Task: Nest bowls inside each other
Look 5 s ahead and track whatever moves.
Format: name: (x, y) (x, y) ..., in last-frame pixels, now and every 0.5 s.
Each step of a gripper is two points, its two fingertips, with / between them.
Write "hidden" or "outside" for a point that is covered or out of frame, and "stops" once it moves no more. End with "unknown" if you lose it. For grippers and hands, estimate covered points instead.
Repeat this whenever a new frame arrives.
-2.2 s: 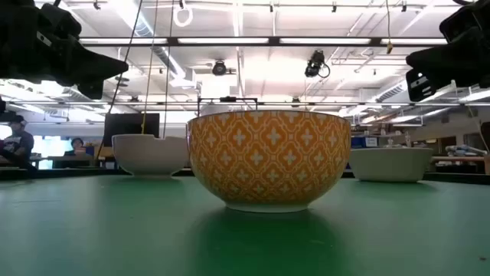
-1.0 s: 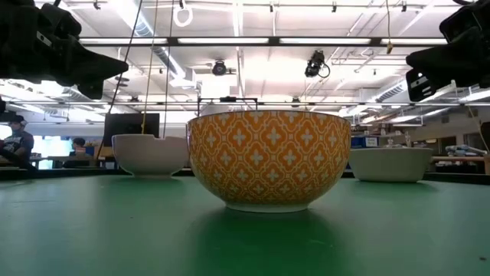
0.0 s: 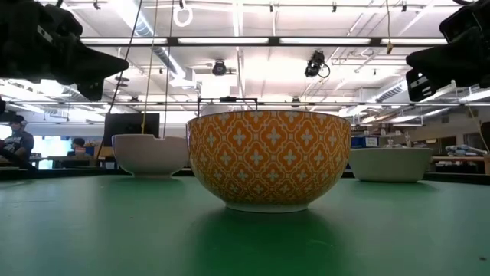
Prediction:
orange patterned bowl: (269, 160) (269, 160) (269, 160) (269, 160) (269, 160) (269, 160) (269, 160) (266, 160) (252, 160) (238, 160) (235, 159)
pale pink bowl: hidden hidden hidden hidden hidden hidden hidden hidden hidden (286, 97) (232, 82)
robot's left gripper: (125, 63)/(124, 63) (131, 55)/(131, 54) (133, 66)/(133, 66) (135, 78)/(135, 78) (134, 53)/(134, 49) (155, 43)/(154, 27) (159, 48)/(158, 29) (166, 68)/(165, 52) (166, 69)/(166, 53) (149, 46)/(152, 32) (178, 45)/(186, 35)
robot's right gripper: (411, 60)/(408, 62) (386, 73)/(385, 74) (380, 55)/(379, 57) (379, 95)/(380, 98) (340, 43)/(340, 44) (382, 85)/(382, 86) outside outside outside (334, 103)/(334, 103) (263, 88)/(263, 89)

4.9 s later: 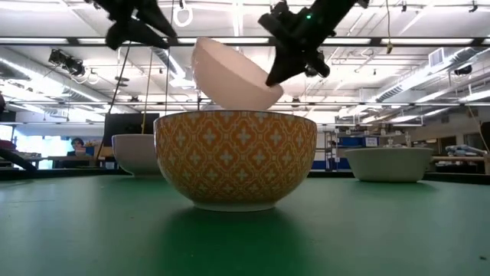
pale pink bowl: (235, 77) (222, 94) (206, 89) (172, 108) (159, 133) (153, 144) (152, 146) (154, 144) (155, 144) (155, 148) (155, 151)
shallow off-white bowl: (389, 164) (389, 164) (389, 164) (389, 164) (389, 164) (389, 164) (389, 164) (388, 164) (361, 159) (298, 123) (229, 80)
robot's left gripper: (170, 46)/(177, 36) (189, 62)/(203, 52) (186, 75)/(195, 72) (154, 102)/(155, 102) (141, 128)/(143, 128) (132, 130)/(147, 131) (128, 118)/(144, 117) (130, 127)/(147, 125) (140, 85)/(154, 83) (122, 121)/(138, 121) (122, 127)/(138, 125)
robot's right gripper: (267, 86)/(268, 86) (254, 99)/(255, 100) (242, 86)/(243, 86) (228, 68)/(237, 76) (251, 87)/(261, 95) (292, 122)/(302, 125) (327, 134)/(337, 135) (346, 152)/(357, 151) (334, 161)/(335, 161) (268, 111)/(269, 111) (224, 56)/(225, 56)

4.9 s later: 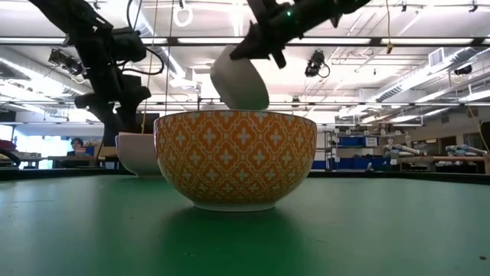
orange patterned bowl: (235, 159) (235, 159) (235, 159) (235, 159) (235, 159) (235, 159) (233, 159) (238, 148) (232, 152) (206, 132) (180, 99)
shallow off-white bowl: (240, 79) (185, 82) (154, 124) hidden hidden hidden hidden hidden hidden hidden hidden
robot's left gripper: (119, 131)/(135, 131) (139, 75)/(154, 69) (137, 65)/(151, 60) (117, 74)/(132, 69) (88, 54)/(98, 41) (127, 41)/(125, 22) (151, 26)/(151, 0) outside (163, 12)/outside (135, 33)/(148, 16) (119, 44)/(133, 33)
robot's right gripper: (231, 59)/(232, 60) (174, 64)/(174, 65) (147, 113)/(148, 114) (170, 92)/(180, 95) (187, 69)/(198, 84) (236, 100)/(246, 117) (259, 112)/(267, 134) (250, 145)/(258, 156) (247, 171)/(247, 171) (217, 143)/(218, 143) (183, 83)/(183, 84)

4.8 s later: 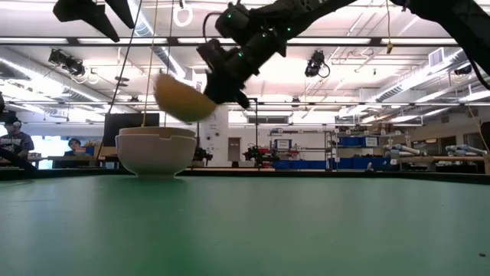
orange patterned bowl: (184, 99) (174, 98) (166, 114) (163, 139) hidden hidden hidden hidden hidden hidden hidden
translucent teal bowl: hidden hidden hidden hidden hidden hidden (2, 160) (97, 130) (153, 94) (169, 90) (167, 106)
robot's left gripper: (120, 42)/(134, 30) (119, 48)/(134, 38) (120, 51)/(135, 41) (119, 51)/(134, 42) (79, 86)/(84, 75) outside outside (95, 141)/(96, 141) (152, 91)/(152, 91) (159, 70)/(162, 67) (127, 49)/(139, 45)
robot's right gripper: (195, 108)/(196, 109) (189, 90)/(189, 91) (176, 122)/(177, 123) (174, 123)/(183, 129) (182, 82)/(193, 92) (197, 80)/(209, 90) (194, 78)/(208, 88) (181, 65)/(195, 78) (179, 64)/(192, 75) (193, 78)/(194, 79) (184, 107)/(184, 107)

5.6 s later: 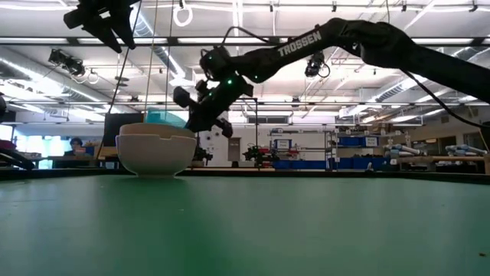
robot's left gripper: (122, 53)/(134, 49) (121, 54)/(134, 50) (132, 64)/(142, 58) (156, 51)/(155, 39) (162, 52)/(159, 42) (140, 27)/(138, 23) (134, 58)/(132, 54) (130, 54)/(129, 51) (125, 68)/(124, 65) stops
robot's right gripper: (183, 131)/(183, 131) (177, 132)/(188, 140) (196, 85)/(209, 94) (238, 45)/(247, 56) outside/(317, 6) outside (377, 29)/(377, 29) (386, 32)/(386, 32) (389, 44)/(389, 44) stops

